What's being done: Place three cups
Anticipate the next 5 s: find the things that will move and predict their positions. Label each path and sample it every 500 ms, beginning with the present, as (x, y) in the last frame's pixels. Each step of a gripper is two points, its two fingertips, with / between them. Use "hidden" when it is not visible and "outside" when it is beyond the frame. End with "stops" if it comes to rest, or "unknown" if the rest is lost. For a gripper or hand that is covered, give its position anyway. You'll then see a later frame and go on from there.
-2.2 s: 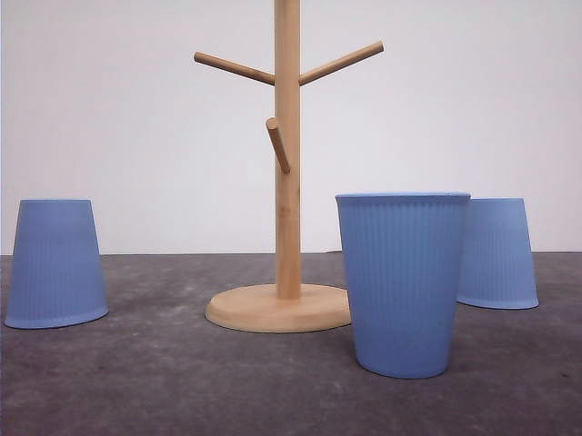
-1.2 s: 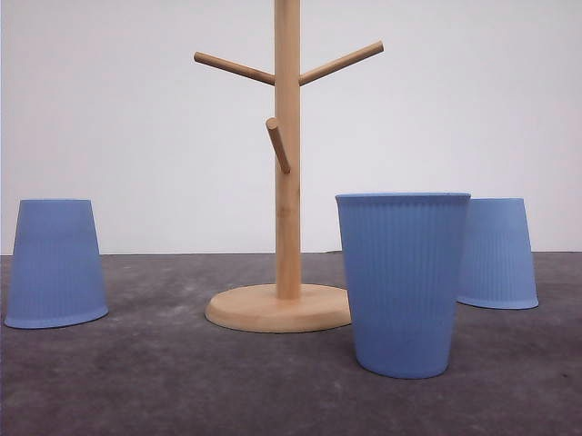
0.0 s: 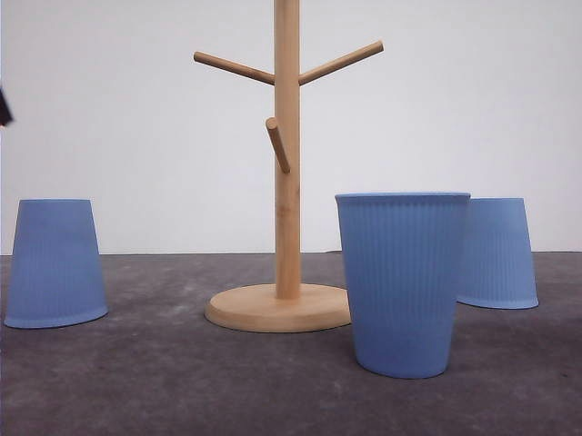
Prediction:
blue ribbed cup: (56, 264) (59, 264) (66, 262) (68, 228) (70, 117) (120, 47) (179, 64) (205, 84) (209, 91) stops
robot's left gripper: outside (22, 216)/(87, 198) (52, 256)/(99, 246) (50, 240)/(90, 230) (40, 104)/(77, 84) (98, 29)/outside (163, 81)/(180, 43) (190, 102)/(213, 49) (190, 105)/(213, 48) (142, 108)/(176, 50) (71, 126)/(106, 84)

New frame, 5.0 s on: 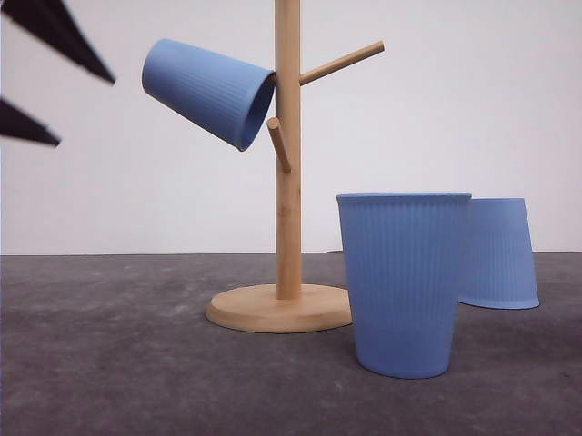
blue ribbed cup: (493, 254) (493, 254) (493, 254) (513, 209) (534, 161) (525, 123) (457, 106) (388, 89) (370, 85) stops
robot's left gripper: (62, 134)/(98, 93) (36, 141)/(75, 100) stops
robot's right gripper: outside (532, 142)/outside (463, 203)/(517, 216) (467, 253)/(499, 260) (527, 164)/(556, 185) (518, 44)/(529, 81) (434, 16)/(442, 55) (370, 57)/(380, 96) (365, 52)/(379, 104) (407, 28)/(418, 81) (467, 44)/(492, 96)

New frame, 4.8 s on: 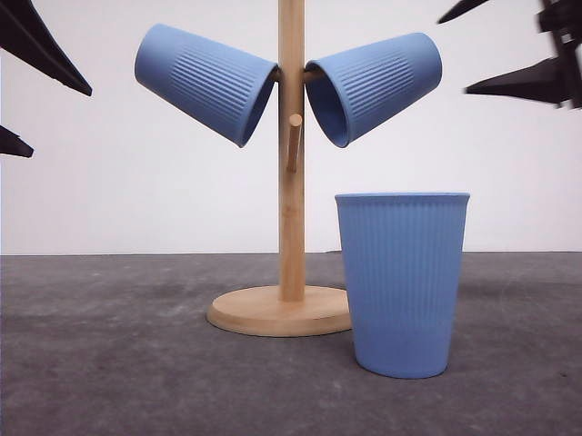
blue ribbed cup: (403, 281) (403, 281) (398, 262) (385, 215) (318, 135) (250, 80) (212, 40) (207, 23) (218, 25) (232, 56) (251, 78)
robot's left gripper: (36, 141)/(75, 100) (35, 142)/(75, 100) (28, 152)/(70, 110) (20, 171)/(66, 120) (75, 157)/(106, 44) (176, 184)/outside (246, 141)/outside (246, 106)/outside (241, 96)/outside (244, 111)/outside (293, 125)/(322, 52)
robot's right gripper: (441, 29)/(457, 81) (467, 82)/(505, 131) (431, 179)/(471, 220) (418, 257)/(418, 257) (353, 199)/(353, 199) (292, 145)/(292, 145) (258, 97)/(258, 97) (244, 68)/(247, 82) (244, 50)/(259, 105) (348, 125)/(359, 157) (396, 146)/(406, 171)

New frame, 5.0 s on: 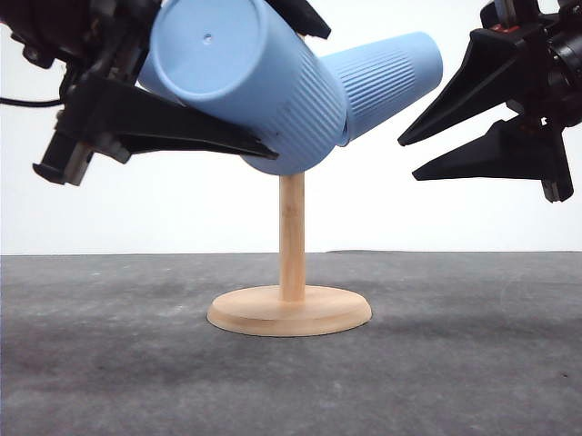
blue ribbed cup: (251, 78) (267, 123) (278, 159) (277, 163) (282, 166) (276, 167) (272, 168) (279, 167) (279, 167) (279, 167) (264, 168)
robot's left gripper: (293, 125)/(322, 52) (311, 168)/(327, 110) (313, 204)/(326, 140) (296, 206)/(308, 145) (295, 212)/(312, 132) (308, 209)/(329, 118) (204, 183)/(249, 88) outside/(5, 149) outside outside outside
robot's right gripper: (396, 146)/(406, 171) (396, 146)/(406, 171) (396, 147)/(406, 171) (397, 147)/(407, 172) (399, 151)/(409, 176) (399, 152)/(410, 177) (406, 165)/(424, 200) (510, 202)/(537, 220) (554, 200)/(556, 201) (549, 196)/(551, 197) (546, 193)/(548, 193)

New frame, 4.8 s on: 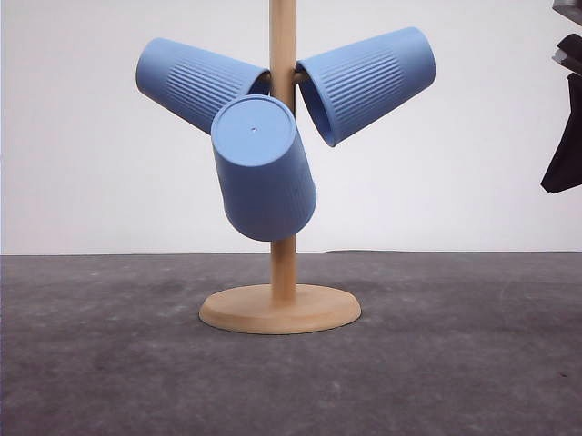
blue ribbed cup: (263, 168) (265, 168) (273, 168) stops
robot's right gripper: (546, 193)/(548, 193) (546, 193)/(548, 193) (546, 192)/(548, 193) (549, 192)/(551, 193) outside outside stops

